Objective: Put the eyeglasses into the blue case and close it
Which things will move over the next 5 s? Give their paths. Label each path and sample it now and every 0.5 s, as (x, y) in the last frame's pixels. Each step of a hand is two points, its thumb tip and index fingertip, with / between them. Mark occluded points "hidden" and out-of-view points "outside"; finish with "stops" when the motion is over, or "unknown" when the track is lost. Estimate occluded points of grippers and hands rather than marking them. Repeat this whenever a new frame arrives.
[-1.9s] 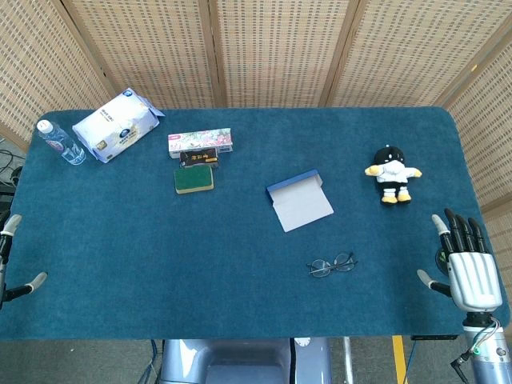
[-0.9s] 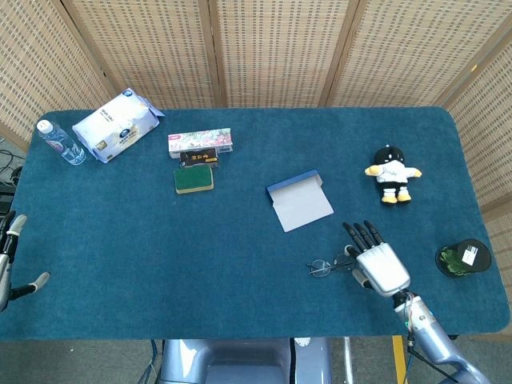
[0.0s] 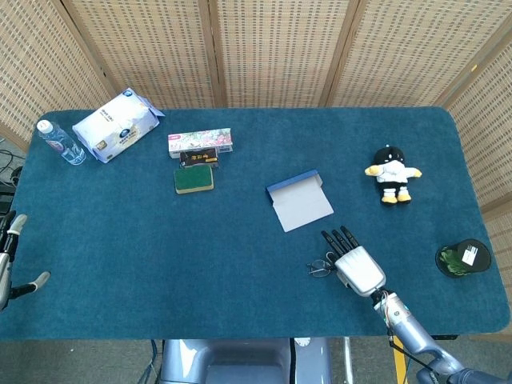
thin-framed eyeglasses: (332, 265) (332, 265) (334, 263) (330, 255) (324, 224) (315, 201) (305, 196) (294, 195) stops
left robot hand: (50, 273)/(26, 215) (49, 271)/(26, 214) (48, 272)/(25, 214) (48, 271)/(25, 214) (44, 266)/(18, 209) (39, 261)/(10, 204) stops
right robot hand: (335, 270)/(327, 256) (334, 268)/(326, 256) (334, 266)/(328, 255) (330, 258)/(323, 246) (327, 230)/(319, 212) (319, 208)/(310, 187) (308, 201)/(298, 182) (297, 199)/(286, 185) (293, 195)/(280, 168) (291, 192)/(273, 155) (282, 190)/(269, 164)

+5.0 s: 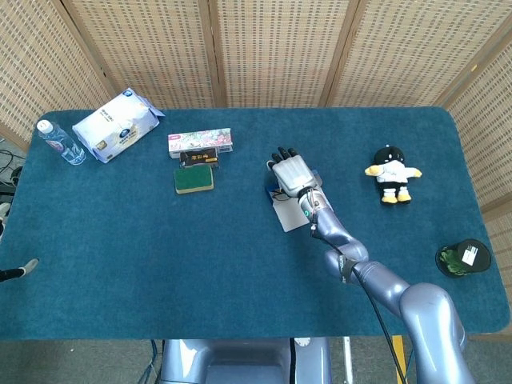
thin-framed eyeglasses: (293, 192) (295, 193) (304, 205) (321, 221) (332, 229) stops
blue folding glasses case: (299, 200) (301, 201) (308, 215) (322, 232) (329, 240) stops
left robot hand: (38, 259)/(8, 203) (37, 259)/(8, 203) (39, 260)/(11, 204) (44, 261)/(18, 205) (48, 262)/(25, 206) (51, 263)/(29, 206) (53, 265)/(33, 208) stops
right robot hand: (282, 190)/(269, 164) (290, 192)/(281, 172) (301, 202)/(292, 184) (326, 215)/(316, 197) (342, 225)/(331, 201) (341, 232)/(326, 191) (336, 263)/(328, 230) (332, 268)/(324, 238) (329, 272)/(321, 244) stops

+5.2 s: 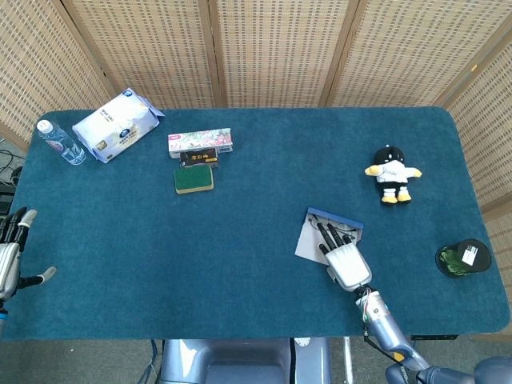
thin-framed eyeglasses: (332, 227) (330, 222) (329, 219) (327, 223) (322, 235) (322, 253) hidden hidden hidden hidden hidden
blue folding glasses case: (329, 238) (328, 231) (329, 224) (327, 227) (323, 236) (322, 253) (322, 260) stops
right robot hand: (328, 269)/(320, 246) (329, 258)/(322, 239) (328, 246)/(323, 229) (327, 247)/(323, 231) (326, 254)/(322, 238) (331, 270)/(326, 256) (332, 274)/(325, 259) (330, 268)/(322, 251) (329, 265)/(315, 237) (329, 268)/(308, 226) (329, 275)/(310, 235)

